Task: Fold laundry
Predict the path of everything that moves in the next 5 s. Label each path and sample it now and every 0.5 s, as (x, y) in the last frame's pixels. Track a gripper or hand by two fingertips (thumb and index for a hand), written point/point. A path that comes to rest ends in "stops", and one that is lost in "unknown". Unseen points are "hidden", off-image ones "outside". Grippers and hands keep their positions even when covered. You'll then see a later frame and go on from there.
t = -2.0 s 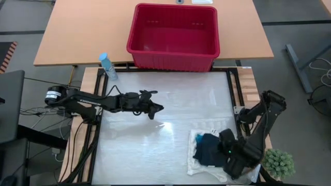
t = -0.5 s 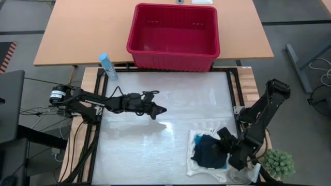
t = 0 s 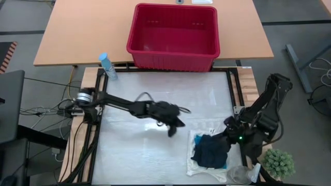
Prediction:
folded navy garment: (210, 151) (210, 151) (210, 151) (198, 138) (185, 126) (167, 113) (163, 111) stops
folded teal garment: (210, 152) (210, 152) (210, 152) (198, 139) (186, 127) (167, 114) (164, 112) stops
folded white garment: (208, 154) (208, 154) (208, 154) (197, 142) (187, 131) (168, 117) (164, 115) stops
robot's left gripper: (184, 125)/(184, 125) (196, 136)/(196, 136) (196, 138)/(196, 138) (185, 129)/(185, 129) (167, 114)/(167, 114) (144, 107)/(144, 107) (142, 114)/(143, 115) (138, 119)/(144, 120) (139, 115)/(144, 114) (140, 115)/(145, 113) (144, 116)/(149, 113)
robot's right gripper: (212, 139)/(213, 138) (213, 138)/(214, 137) (214, 138)/(215, 136) (214, 135)/(215, 134) (216, 129)/(217, 128) (212, 119)/(213, 118) (195, 105)/(200, 102) (186, 105)/(193, 102) (177, 107)/(184, 103) (173, 107)/(179, 104) (173, 107)/(179, 104)

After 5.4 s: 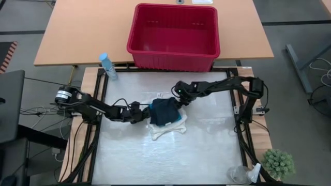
folded navy garment: (164, 111) (163, 112) (163, 113) (162, 113) (161, 113) (161, 113) (163, 111) (167, 102) (169, 85) (169, 64) (168, 43)
folded teal garment: (165, 113) (164, 113) (164, 114) (163, 114) (163, 114) (162, 115) (164, 113) (168, 103) (169, 87) (169, 65) (168, 45)
folded white garment: (165, 115) (165, 116) (164, 117) (164, 117) (163, 117) (162, 118) (163, 116) (167, 107) (168, 90) (169, 68) (168, 48)
robot's left gripper: (148, 116)/(153, 114) (151, 115)/(154, 114) (151, 113)/(151, 113) (151, 113)/(151, 113) (151, 113)/(151, 112) (152, 112)/(152, 112) (157, 110)/(157, 110) (164, 101)/(164, 101) (168, 85)/(168, 84) (170, 63)/(170, 62) (161, 44)/(161, 43)
robot's right gripper: (173, 108)/(179, 105) (172, 115)/(177, 112) (173, 113)/(175, 112) (179, 114)/(187, 110) (173, 118)/(182, 115) (173, 121)/(178, 120) (174, 117)/(175, 117) (174, 108)/(174, 108) (176, 93)/(176, 93) (178, 71)/(178, 71) (175, 48)/(175, 49)

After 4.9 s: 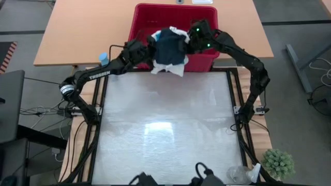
folded navy garment: (170, 47) (163, 29) (170, 28) (170, 39) (168, 38) (166, 39) (163, 41) stops
folded teal garment: (170, 48) (164, 31) (170, 29) (171, 40) (168, 39) (167, 40) stops
folded white garment: (170, 51) (164, 36) (169, 34) (170, 43) (167, 42) stops
hand on the left: outside (156, 166)/(152, 165) (165, 139)/(161, 139) (164, 134)/(160, 135) (159, 128)/(154, 131) (153, 123)/(148, 128) (148, 118)/(143, 124) (146, 126)/(140, 129) outside outside outside
hand on the right: outside (177, 177)/(187, 173) (187, 149)/(194, 145) (188, 144)/(196, 140) (187, 140)/(198, 136) (190, 137)/(201, 134) (193, 137)/(204, 133) (214, 152)/(224, 145) outside outside outside
robot's left gripper: (164, 46)/(164, 46) (161, 30)/(161, 29) (167, 28)/(167, 27) (163, 44)/(164, 44) (159, 35)/(160, 32) (153, 30)/(154, 26) (150, 20)/(150, 17) (153, 2)/outside outside (118, 22)/(118, 22) (84, 61)/(84, 61)
robot's right gripper: (177, 52)/(178, 52) (165, 38)/(165, 38) (173, 35)/(173, 35) (176, 45)/(176, 45) (175, 40)/(179, 42) (177, 32)/(181, 34) (177, 29)/(181, 31) (184, 13)/(188, 13) (205, 20)/(207, 15) (227, 54)/(224, 45) (256, 90)/(242, 83)

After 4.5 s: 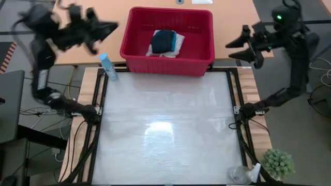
robot's left gripper: (118, 22)/(118, 22) (84, 61)/(84, 61) (73, 63)/(73, 63) (89, 58)/(89, 58) (87, 52)/(87, 52) (100, 59)/(100, 59) (110, 53)/(110, 53) (117, 49)/(117, 49) (119, 48)/(119, 48) (104, 54)/(104, 54) (100, 75)/(100, 75)
robot's right gripper: (227, 54)/(224, 45) (256, 90)/(242, 83) (239, 86)/(234, 77) (238, 79)/(237, 67) (222, 89)/(214, 80) (211, 136)/(199, 136) (224, 129)/(211, 128) (241, 132)/(236, 128) (191, 124)/(186, 105) (209, 105)/(209, 89) (226, 91)/(226, 79)

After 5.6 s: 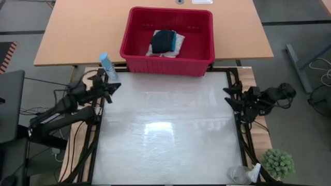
robot's left gripper: (121, 84)/(121, 84) (130, 95)/(130, 95) (132, 111)/(132, 111) (129, 108)/(129, 108) (130, 109)/(130, 109) stops
robot's right gripper: (224, 100)/(222, 91) (216, 106)/(215, 97) (213, 104)/(213, 95) (211, 105)/(210, 97) (209, 104)/(210, 96) (208, 104)/(209, 96) stops

